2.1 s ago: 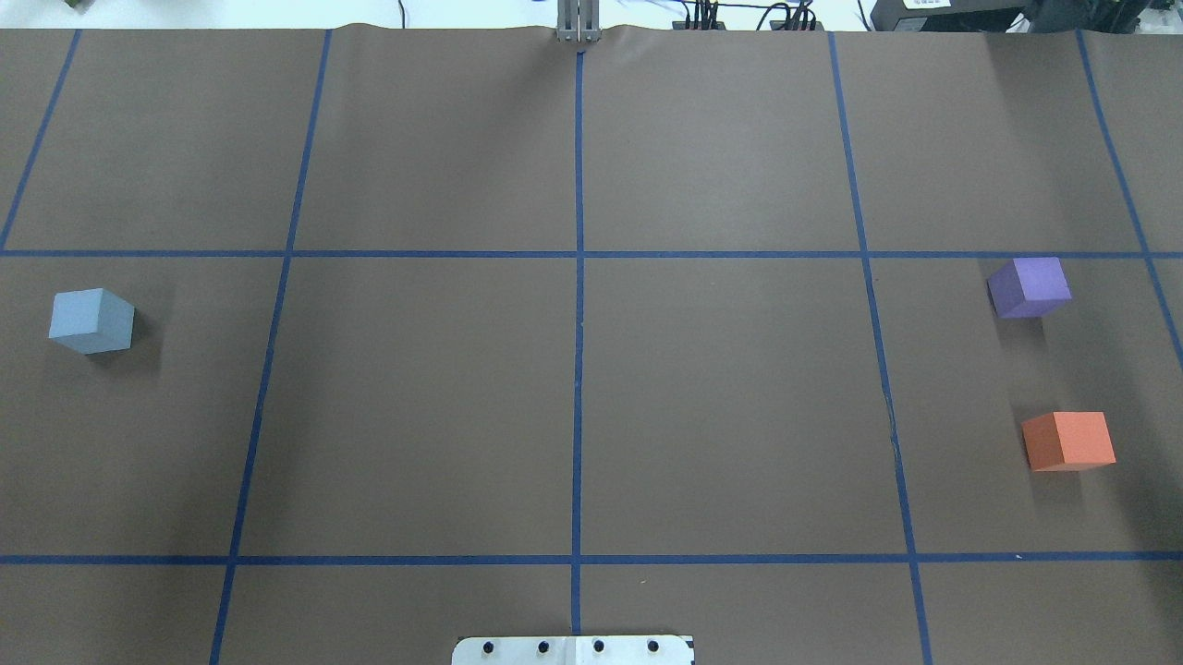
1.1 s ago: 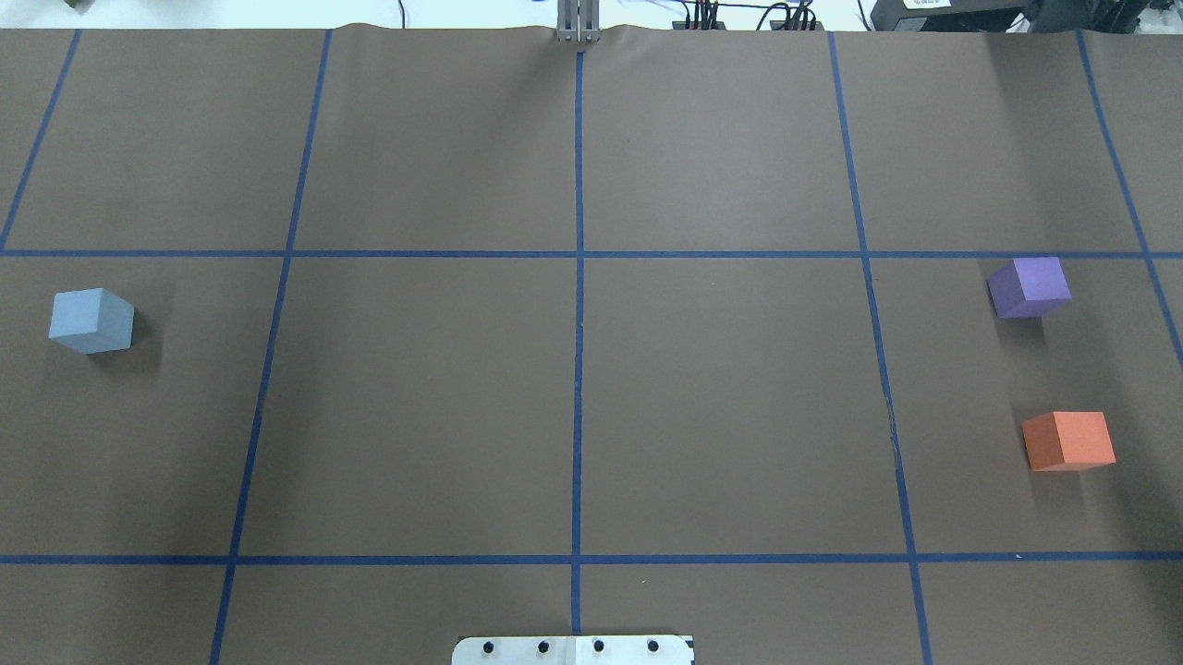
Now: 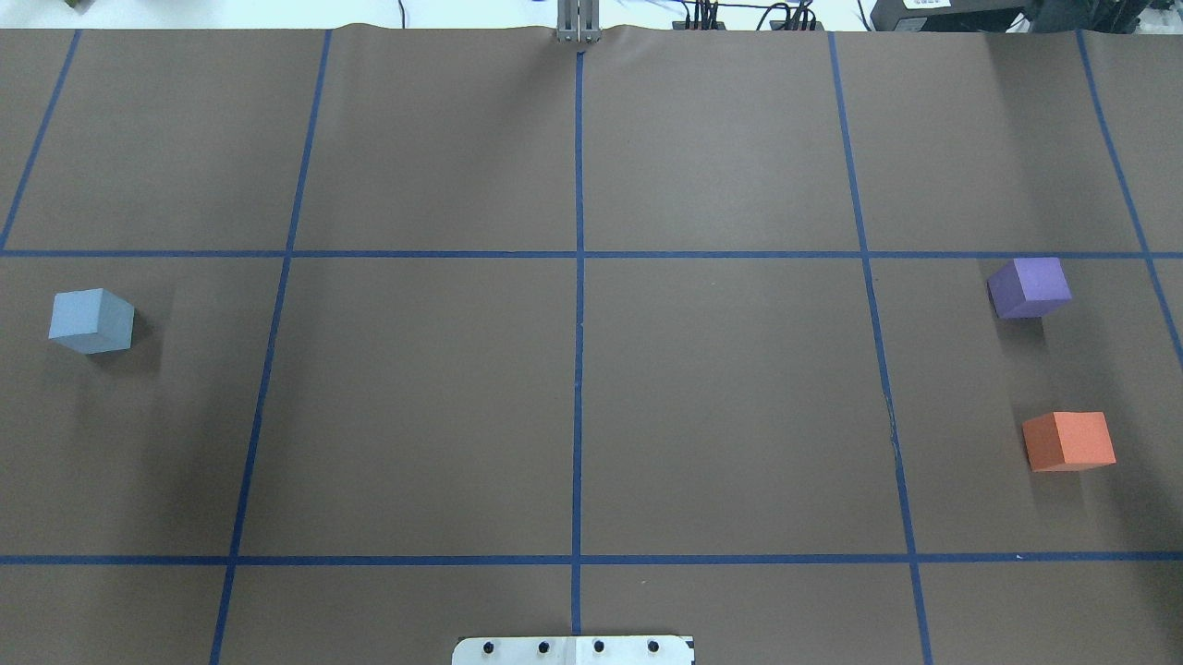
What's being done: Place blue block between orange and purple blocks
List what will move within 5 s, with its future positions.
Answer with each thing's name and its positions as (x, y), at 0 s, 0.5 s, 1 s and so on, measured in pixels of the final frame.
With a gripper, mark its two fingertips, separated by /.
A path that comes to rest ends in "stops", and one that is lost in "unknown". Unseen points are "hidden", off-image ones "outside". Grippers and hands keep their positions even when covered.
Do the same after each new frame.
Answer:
light blue block: (91, 321) (91, 321) (91, 321) (91, 321) (100, 315) (152, 282) (298, 306) (445, 330) (584, 353) stops
robot's left gripper: outside outside/(51, 297) (32, 320)/(103, 318) (56, 326)/(122, 330) (83, 324)/(129, 327) (142, 281)/(185, 283) (342, 268)/(387, 268) (516, 312)/(559, 312) (561, 353)/(605, 357) (551, 316)/(615, 319) (416, 211)/(487, 216)

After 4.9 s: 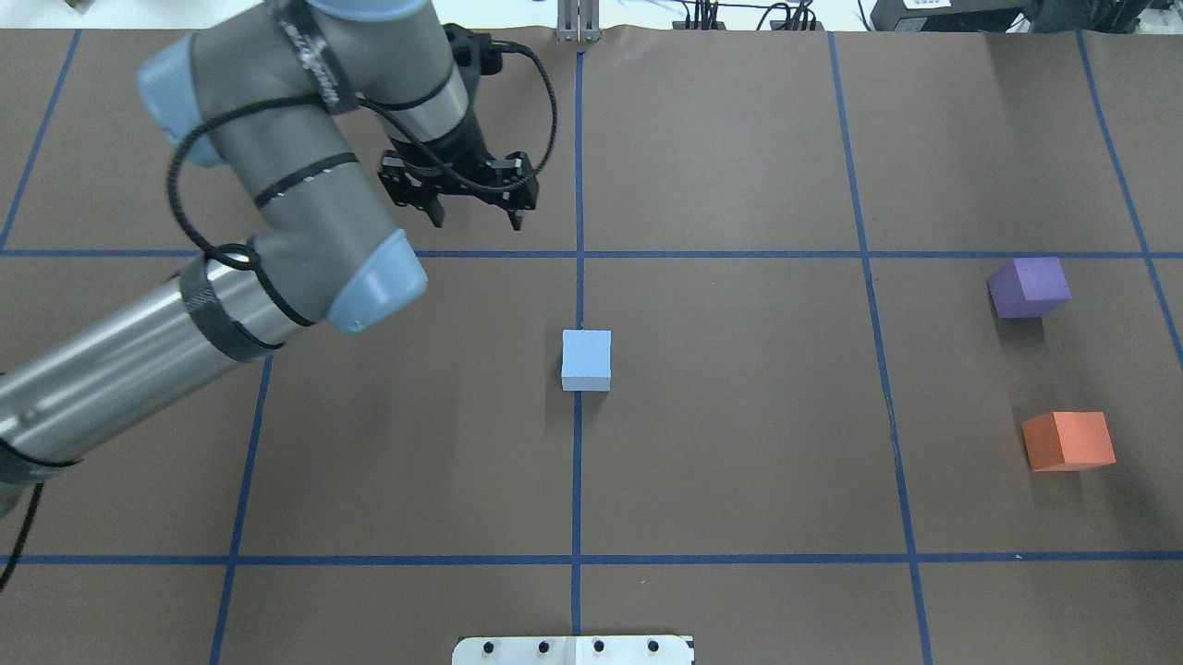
light blue block: (586, 360) (586, 360) (586, 360) (586, 360) (586, 360) (586, 360) (586, 360) (591, 355) (646, 321) (814, 318) (983, 315)
robot's left gripper: (446, 222)/(517, 225) (151, 151)/(230, 170) outside outside outside outside outside outside outside outside outside
robot's right gripper: outside (1019, 236)/(1079, 226) (836, 244)/(908, 235) (661, 310)/(742, 295) (552, 344)/(626, 332) (549, 351)/(617, 340) (552, 372)/(618, 362) (562, 362)/(604, 356) (619, 326)/(665, 320) (789, 276)/(835, 266) (968, 299)/(1013, 291)

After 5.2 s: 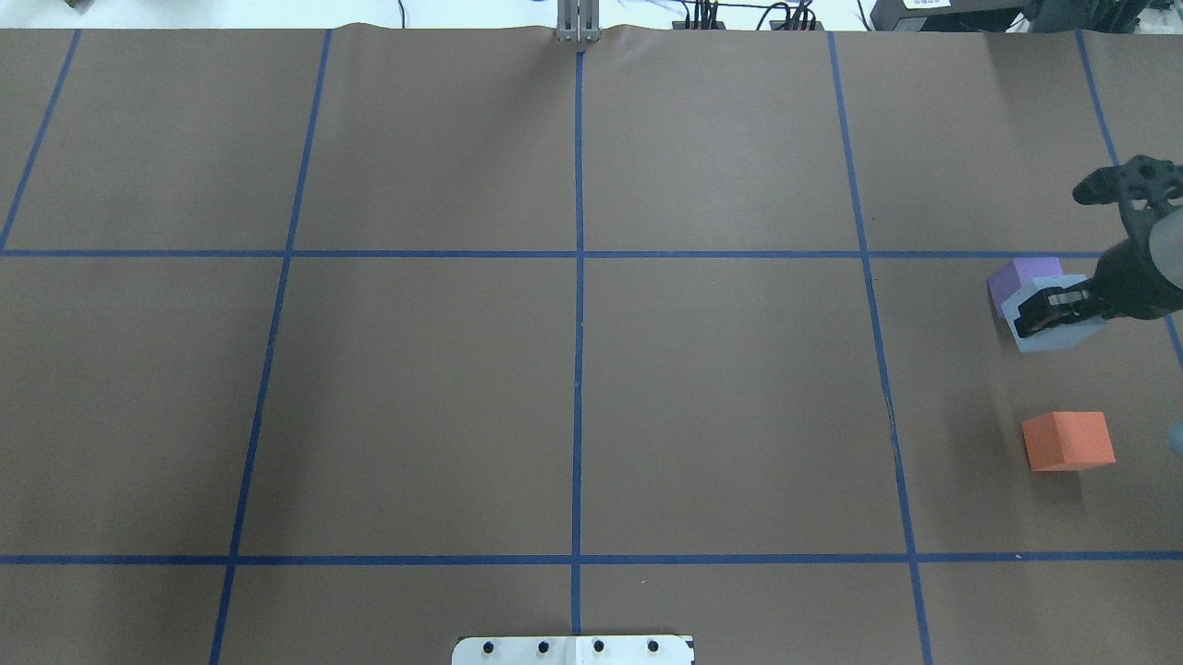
light blue block: (1054, 314) (1049, 327) (1044, 340) (1039, 353) stops
robot's right gripper: (1016, 327)/(1060, 320) (1044, 346)/(1084, 344) (1022, 359)/(1062, 359) (1011, 361)/(1064, 357) (1096, 327)/(1162, 317) outside outside outside stops

